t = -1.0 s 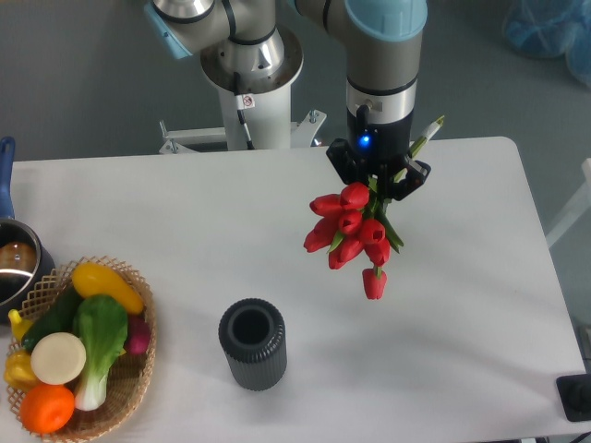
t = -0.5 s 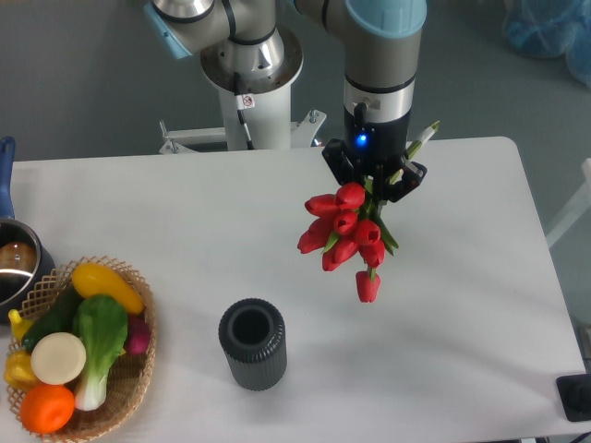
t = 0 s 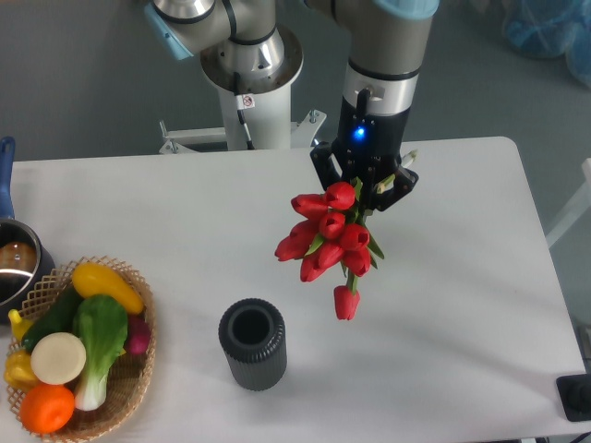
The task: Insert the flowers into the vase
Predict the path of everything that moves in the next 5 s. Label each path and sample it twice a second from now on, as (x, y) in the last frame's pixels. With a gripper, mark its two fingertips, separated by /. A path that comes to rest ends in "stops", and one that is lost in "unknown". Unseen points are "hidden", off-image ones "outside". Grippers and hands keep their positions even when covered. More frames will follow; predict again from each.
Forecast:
red tulip bouquet: (337, 232) (312, 241) (272, 226) (257, 235) (251, 249) (251, 267) (253, 285) (251, 303) (243, 312) (234, 318) (229, 320)
gripper: (351, 220)/(351, 220) (325, 244)/(325, 244) (272, 234)/(272, 234) (258, 254)/(258, 254) (245, 262)/(245, 261) (244, 282)/(242, 279) (250, 298)/(246, 294) (250, 317)/(245, 311) (241, 323)/(235, 315) (236, 329)/(228, 319) (233, 330)/(223, 317)

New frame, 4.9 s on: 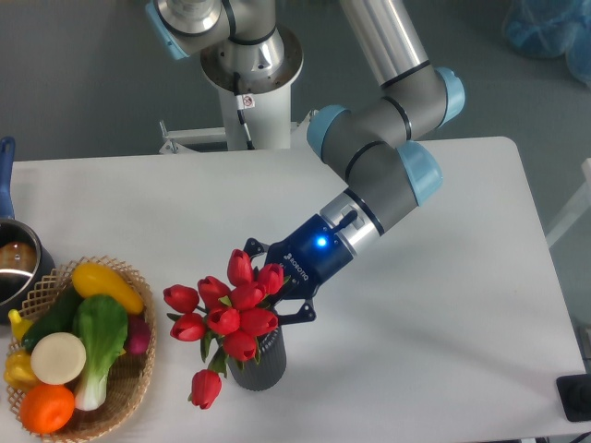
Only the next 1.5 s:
gripper: (233, 330)/(224, 318) (242, 339)/(222, 313) (262, 348)/(222, 297) (304, 338)/(259, 292)

